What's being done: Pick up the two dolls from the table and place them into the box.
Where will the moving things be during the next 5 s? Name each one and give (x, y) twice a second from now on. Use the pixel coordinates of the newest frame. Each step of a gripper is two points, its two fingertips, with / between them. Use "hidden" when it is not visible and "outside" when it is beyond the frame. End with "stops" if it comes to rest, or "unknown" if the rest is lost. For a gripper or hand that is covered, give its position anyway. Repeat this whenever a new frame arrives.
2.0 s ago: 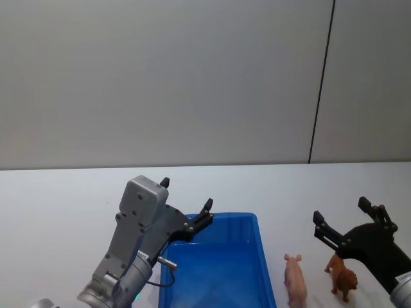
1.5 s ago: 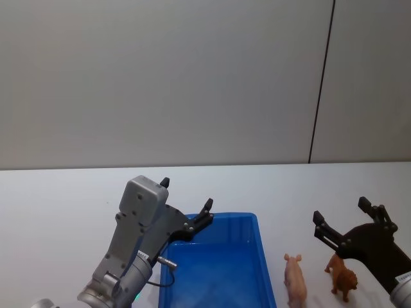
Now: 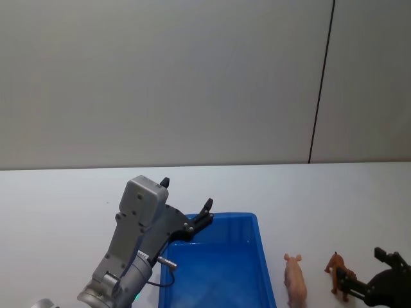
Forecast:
brown toy lion: (342, 276) (341, 274) (341, 271) (339, 263) (331, 232) (287, 230) (244, 240) (205, 267) (197, 273) stops
robot's right gripper: (338, 269)/(374, 251) (333, 286)/(368, 268) (330, 286)/(355, 274) (335, 275)/(350, 268) (325, 242)/(340, 234) (285, 230)/(299, 220) (243, 244)/(262, 228) (242, 249)/(272, 225) (268, 255)/(300, 233) (281, 275)/(314, 254) (284, 285)/(317, 266)

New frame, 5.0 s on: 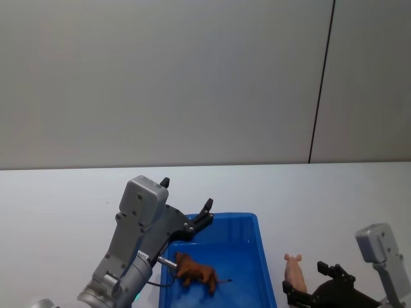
pink toy pig: (295, 281) (293, 279) (293, 271) (289, 255) (265, 253) (244, 253) (234, 267) (225, 282) (217, 293) stops
robot's left gripper: (167, 180)/(208, 201) (167, 180)/(208, 201) (167, 180)/(208, 201) (167, 180)/(208, 201) (167, 180)/(208, 201) (167, 180)/(208, 201) (167, 180)/(208, 201) (167, 180)/(208, 201) (158, 187)/(199, 207) (128, 217)/(170, 235) (106, 251)/(149, 267)
robot's right gripper: (284, 285)/(317, 266) (279, 288)/(307, 272) (283, 285)/(297, 277) (289, 257)/(302, 251) (273, 227)/(286, 220) (237, 234)/(256, 223) (237, 241)/(269, 222) (274, 245)/(306, 226) (289, 249)/(322, 229) (294, 250)/(326, 230) (295, 250)/(327, 230)

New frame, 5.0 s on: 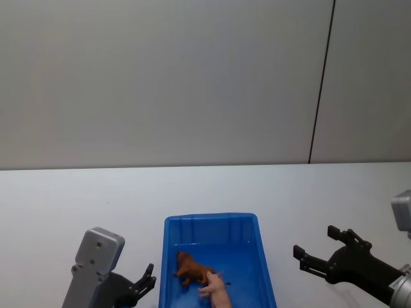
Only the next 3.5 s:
blue toy figure: (118, 301) (118, 301) (118, 301) (115, 300) (116, 287) (134, 270) (169, 277) (189, 281)
robot's left gripper: (106, 251)/(149, 267) (97, 270)/(139, 285) (96, 283)/(137, 298) (103, 297)/(130, 307) (104, 290)/(124, 297) (129, 244)/(145, 251) (173, 209)/(202, 225) (190, 186)/(229, 211)

